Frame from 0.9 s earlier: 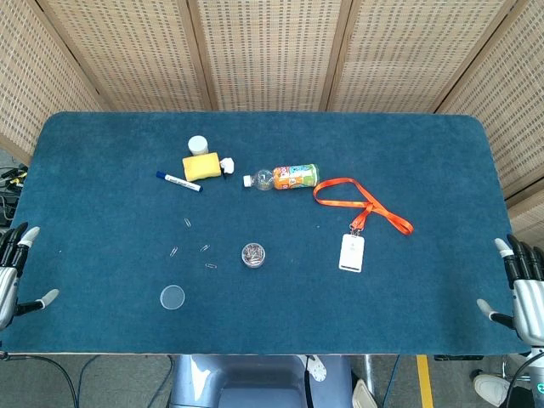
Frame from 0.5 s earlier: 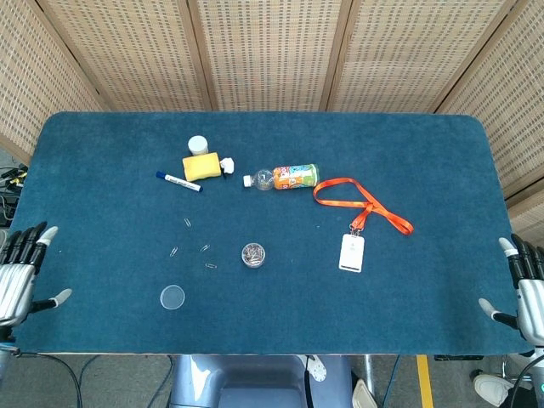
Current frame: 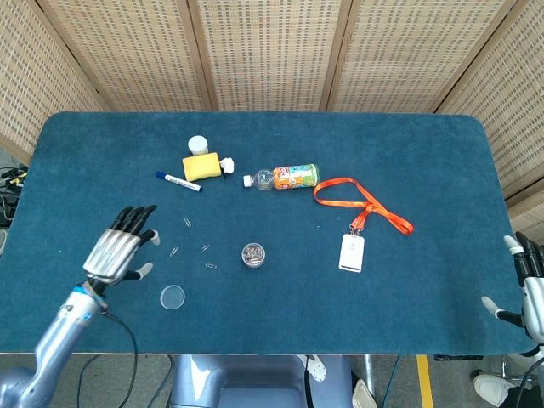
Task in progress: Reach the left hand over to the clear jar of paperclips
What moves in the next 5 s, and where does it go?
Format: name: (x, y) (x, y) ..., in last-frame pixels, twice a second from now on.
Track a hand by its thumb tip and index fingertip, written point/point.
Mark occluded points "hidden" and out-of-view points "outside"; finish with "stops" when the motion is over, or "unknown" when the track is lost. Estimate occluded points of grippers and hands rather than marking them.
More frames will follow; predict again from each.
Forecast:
small metal paperclip: (211, 266) (211, 266) (211, 266) (211, 266) (211, 266) (211, 266) (210, 259) (213, 252) (241, 252) (258, 252) (258, 256)
left robot hand: (151, 264)/(158, 242) (192, 266)/(199, 255) (204, 268)/(209, 258) (206, 271)/(211, 263) (208, 270)/(212, 264) (209, 269)/(212, 264) (209, 261)/(211, 257) (212, 254)/(213, 250) (240, 254)/(241, 250) (258, 254)/(258, 250) (255, 258)/(261, 244)
right robot hand: (483, 298)/(506, 237) (485, 297)/(508, 236) (484, 296)/(507, 235) (484, 296)/(507, 235) (485, 296)/(509, 235) (485, 296)/(509, 235) (484, 296)/(508, 235) (484, 297)/(507, 235) (485, 296)/(509, 235) (492, 293)/(518, 233) (489, 293)/(514, 233)

